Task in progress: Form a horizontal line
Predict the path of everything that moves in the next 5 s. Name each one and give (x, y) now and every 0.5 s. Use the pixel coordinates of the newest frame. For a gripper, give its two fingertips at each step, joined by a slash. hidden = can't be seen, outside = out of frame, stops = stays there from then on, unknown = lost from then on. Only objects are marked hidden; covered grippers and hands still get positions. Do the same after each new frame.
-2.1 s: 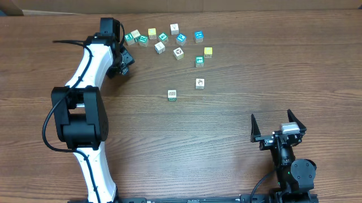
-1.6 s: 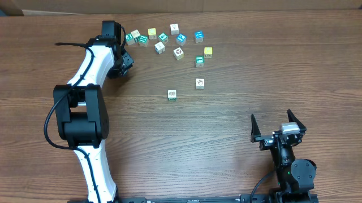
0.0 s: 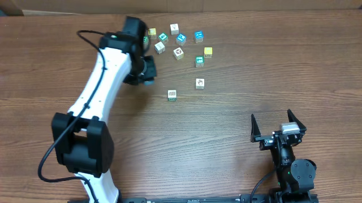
white block with blue side: (149, 80) (157, 91) (159, 95) stops
robot's left gripper: (145, 81)/(152, 79) (154, 93)/(161, 92) (155, 95)/(162, 94) (156, 96)/(162, 95) (156, 96)/(163, 96) (155, 97)/(163, 97) (154, 97)/(163, 96) (152, 99)/(152, 99) (147, 100)/(147, 100) (146, 98)/(146, 98) (147, 96)/(147, 96)

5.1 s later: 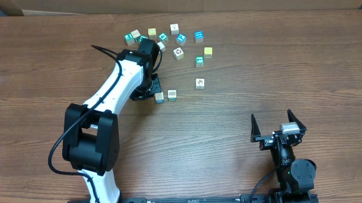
robot's left gripper: (147, 96)/(147, 96) (147, 99)/(148, 99) (148, 99)/(148, 99) (148, 99)/(148, 99) (149, 97)/(149, 97) (150, 95)/(150, 95) (151, 95)/(152, 95) (151, 101)/(151, 101) (150, 103)/(150, 103) (152, 103)/(152, 103) (153, 102)/(153, 102)

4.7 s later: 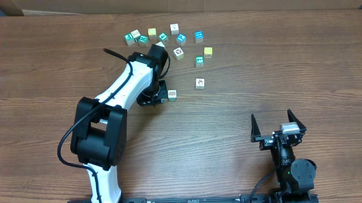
robot's left gripper: (154, 103)/(154, 103) (153, 101)/(153, 101) (151, 100)/(151, 100) (149, 99)/(149, 98) (149, 97)/(150, 97) (150, 96)/(150, 96) (149, 96)/(150, 95) (149, 101)/(149, 101) (153, 102)/(153, 102) (153, 106)/(153, 106) (154, 103)/(154, 103)

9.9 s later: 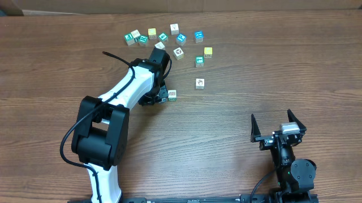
robot's left gripper: (152, 100)/(153, 100) (152, 100)/(153, 100) (152, 100)/(153, 100) (152, 100)/(153, 100) (152, 100)/(153, 100) (152, 100)/(153, 100) (152, 100)/(153, 100) (149, 105)/(149, 105) (142, 83)/(142, 83) (149, 84)/(149, 84) (155, 94)/(155, 94)

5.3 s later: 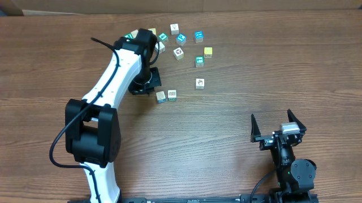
robot's left gripper: (149, 92)/(149, 92) (144, 95)/(145, 95) (144, 96)/(146, 96) (144, 96)/(146, 96) (144, 96)/(146, 96) (144, 96)/(146, 96) (144, 96)/(146, 96) (145, 97)/(147, 96) (147, 97)/(149, 96) (147, 99)/(148, 99) (150, 99)/(150, 99)

